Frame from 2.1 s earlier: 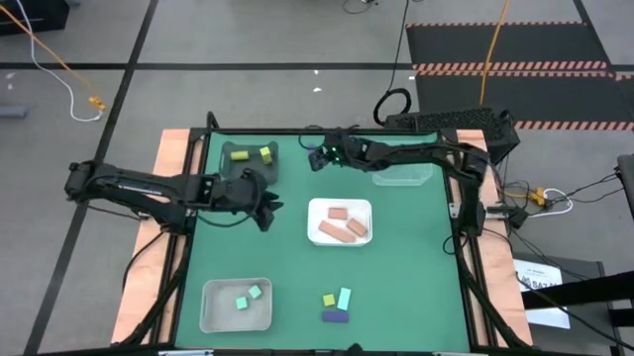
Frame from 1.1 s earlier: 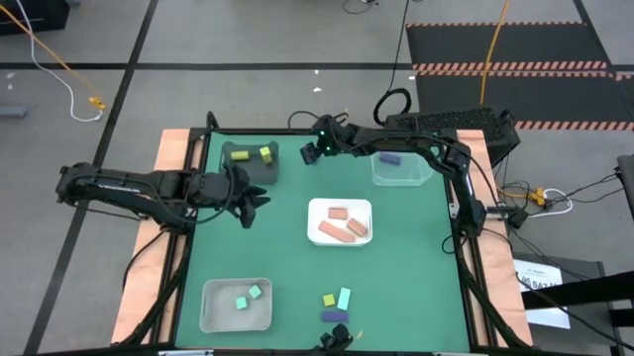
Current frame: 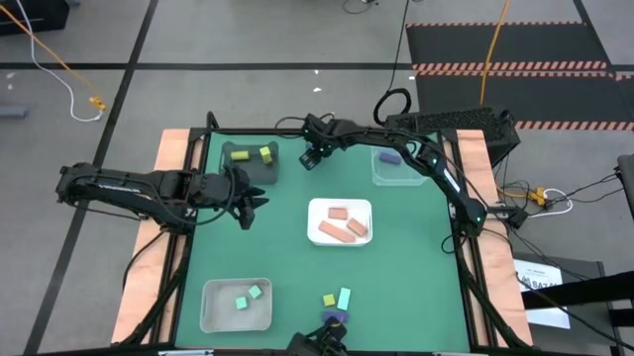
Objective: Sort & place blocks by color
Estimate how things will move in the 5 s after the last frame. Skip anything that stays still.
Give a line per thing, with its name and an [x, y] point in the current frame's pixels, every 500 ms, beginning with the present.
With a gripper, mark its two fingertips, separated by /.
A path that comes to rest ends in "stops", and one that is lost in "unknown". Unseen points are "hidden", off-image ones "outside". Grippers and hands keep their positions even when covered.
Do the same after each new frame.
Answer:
short purple block: [309, 147] [313, 139] [318, 130] [326, 126] [354, 135] [382, 145] [397, 154] [392, 162] [388, 170] hidden [393, 172]
robot's left gripper: [265, 192]/[268, 199] [265, 192]/[268, 199] [265, 192]/[268, 199] [265, 187]/[269, 194] [269, 182]/[273, 189] [279, 196]/[283, 203] [288, 200]/[292, 208] [287, 201]/[292, 208] [287, 201]/[292, 208] [288, 205]/[292, 212] [295, 227]/[298, 235]
robot's right gripper: [312, 157]/[319, 152] [319, 154]/[321, 153] [315, 145]/[317, 143] [328, 138]/[330, 136] [349, 167]/[349, 165] [379, 161]/[381, 160] [403, 158]/[405, 157] [401, 158]/[410, 154] [373, 161]/[380, 158] [368, 162]/[373, 160] [359, 204]/[362, 195]

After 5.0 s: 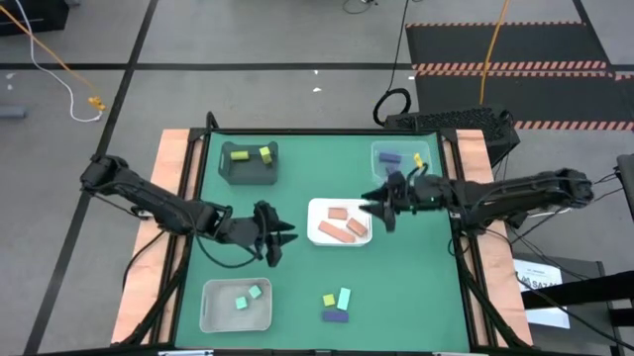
long teal block: [344, 299] [344, 299] [344, 299] [341, 299] [338, 300] [335, 301] [333, 300] [330, 294] [323, 264] [321, 231] [322, 221]
robot's left gripper: [295, 227]/[298, 235] [296, 240]/[298, 249] [294, 249]/[295, 257] [290, 262]/[290, 271] [288, 265]/[288, 275] [288, 265]/[288, 275] [288, 265]/[288, 275] [288, 265]/[288, 275] [288, 265]/[289, 275] [296, 233]/[299, 243] [301, 214]/[307, 228]
robot's right gripper: [359, 204]/[362, 195] [348, 257]/[347, 243] [344, 292]/[338, 279] [348, 301]/[340, 289] [344, 303]/[337, 291] [338, 304]/[331, 291] [338, 302]/[333, 292] [337, 301]/[333, 294] [324, 267]/[323, 258] [324, 229]/[327, 220] [326, 224]/[328, 216]

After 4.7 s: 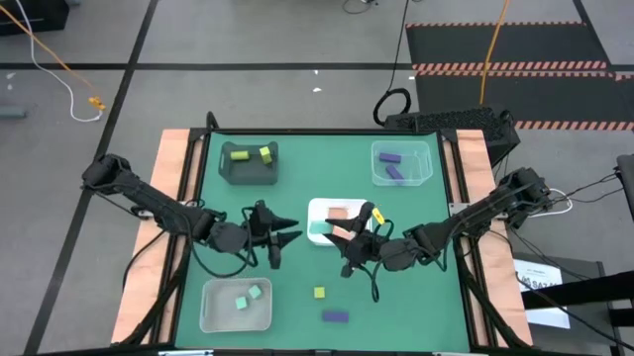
long teal block: [321, 227] [323, 217] [318, 210] [314, 204] [313, 202] [314, 209] [316, 245] [277, 275] [239, 305] [231, 314] [232, 316]
robot's left gripper: [299, 223]/[302, 232] [303, 210]/[310, 227] [304, 200]/[312, 214] [307, 203]/[309, 208] [307, 202]/[309, 205] [308, 201]/[310, 204] [310, 238]/[310, 241] [257, 304]/[258, 307] [225, 307]/[229, 311] [230, 315]/[236, 324] [234, 315]/[240, 324]
robot's right gripper: [325, 229]/[327, 220] [326, 218]/[328, 210] [318, 215]/[320, 207] [316, 207]/[317, 199] [315, 208]/[318, 197] [342, 209]/[351, 196] [325, 243]/[329, 226] [335, 283]/[334, 266] [344, 300]/[343, 282] [341, 317]/[339, 299] [339, 322]/[336, 305]

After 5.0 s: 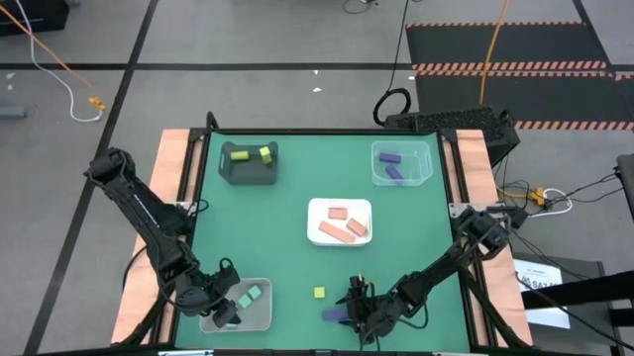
long purple block: [335, 316] [332, 311] [331, 300] [338, 235] [345, 189] [349, 170] hidden hidden [406, 169] stops
robot's left gripper: [234, 315]/[240, 324] [236, 314]/[241, 323] [251, 301]/[255, 310] [278, 281]/[278, 295] [291, 264]/[291, 279] [298, 248]/[299, 264] [303, 231]/[305, 246] [302, 224]/[306, 238] [302, 223]/[306, 237] [303, 216]/[307, 231] [298, 188]/[304, 202]
robot's right gripper: [339, 322]/[336, 305] [339, 318]/[338, 311] [336, 304]/[335, 295] [345, 230]/[348, 222] [343, 196]/[347, 190] [360, 167]/[364, 162] [394, 159]/[397, 154] [409, 156]/[412, 152] [401, 155]/[406, 150] [394, 153]/[405, 145] [381, 145]/[391, 136]

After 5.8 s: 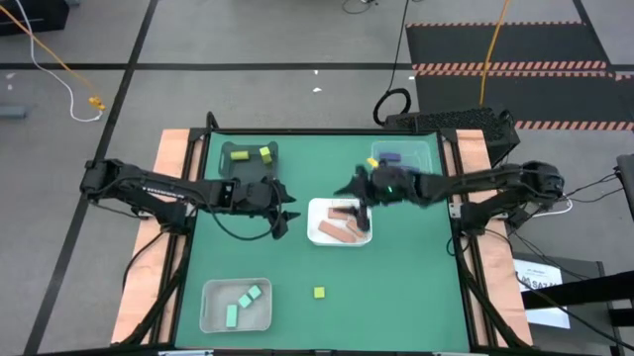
yellow cube: [319, 293] [319, 293] [319, 293] [319, 293] [319, 295] [319, 298] [319, 299] [318, 297] [319, 278] [323, 248] [327, 219]
robot's left gripper: [296, 200]/[300, 213] [292, 224]/[296, 237] [289, 246]/[292, 260] [287, 254]/[289, 268] [286, 256]/[288, 269] [286, 256]/[288, 269] [286, 256]/[288, 269] [286, 256]/[289, 269] [286, 256]/[289, 269] [291, 239]/[296, 252] [309, 201]/[312, 214]
robot's right gripper: [333, 206]/[334, 192] [331, 258]/[328, 242] [324, 290]/[319, 274] [316, 295]/[314, 280] [316, 298]/[314, 283] [315, 306]/[314, 290] [321, 305]/[320, 290] [322, 303]/[320, 290] [322, 304]/[321, 297] [330, 261]/[330, 252] [334, 217]/[336, 209]

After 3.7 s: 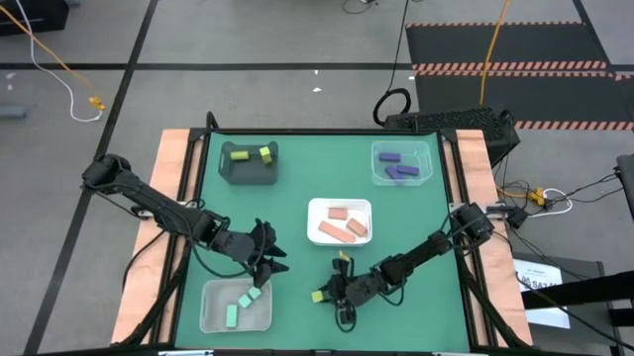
yellow cube: [317, 296] [321, 266] [325, 236] [329, 207] [315, 197] [311, 192] [307, 185] [285, 168] [289, 160] [270, 149] [262, 157]
robot's left gripper: [286, 256]/[289, 269] [287, 256]/[290, 268] [302, 223]/[306, 236] [310, 201]/[313, 214] [311, 194]/[315, 206] [312, 190]/[314, 195] [312, 188]/[312, 191] [290, 166]/[290, 171] [292, 160]/[293, 163] [270, 150]/[272, 153] [264, 156]/[266, 158]
robot's right gripper: [321, 301]/[320, 294] [321, 296]/[320, 288] [336, 236]/[337, 228] [333, 209]/[335, 201] [320, 199]/[321, 191] [314, 192]/[315, 185] [318, 196]/[322, 183] [342, 195]/[347, 179] [363, 195]/[368, 179] [372, 202]/[377, 187] [377, 204]/[381, 189]

